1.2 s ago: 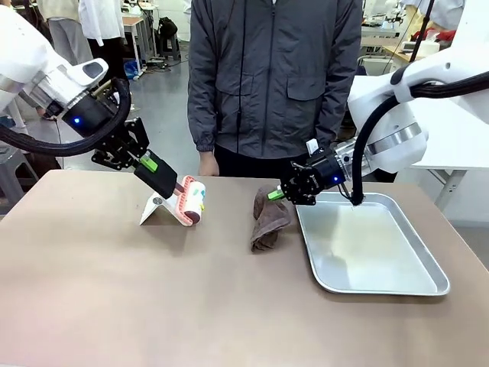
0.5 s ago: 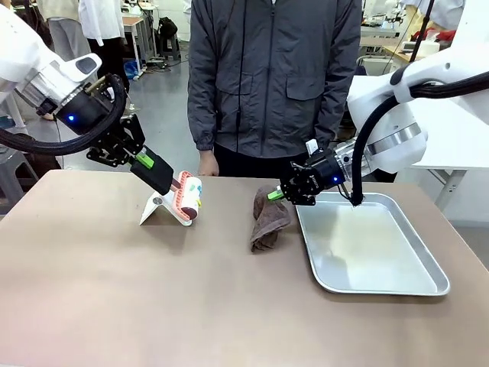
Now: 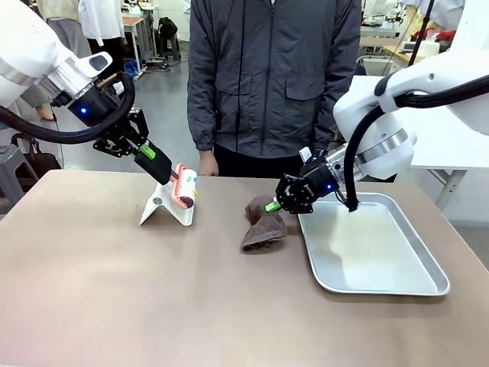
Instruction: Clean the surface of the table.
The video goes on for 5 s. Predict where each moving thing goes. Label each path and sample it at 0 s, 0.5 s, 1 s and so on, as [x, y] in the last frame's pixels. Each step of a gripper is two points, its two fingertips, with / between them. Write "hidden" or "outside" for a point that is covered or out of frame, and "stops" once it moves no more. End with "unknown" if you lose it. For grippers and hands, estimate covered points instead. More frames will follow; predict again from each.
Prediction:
pink lint roller with black handle: [168, 175] [169, 182] [172, 188] [172, 191] [173, 193] [189, 201] [213, 209] [218, 211] stops
robot's left gripper: [154, 160]/[148, 164] [156, 165]/[149, 169] [161, 171]/[154, 174] [161, 173]/[154, 176] [169, 166]/[144, 178] [169, 164]/[142, 178] [164, 156]/[134, 172] [143, 139]/[116, 161] [60, 114]/[56, 152] [54, 134]/[57, 174] [43, 128]/[47, 168]
robot's right gripper: [268, 214]/[267, 212] [269, 212]/[267, 211] [269, 214]/[267, 213] [269, 215]/[267, 213] [279, 220]/[262, 204] [282, 221]/[262, 202] [283, 221]/[263, 201] [296, 211]/[278, 189] [337, 205]/[336, 173] [369, 203]/[375, 167] [367, 205]/[374, 169]

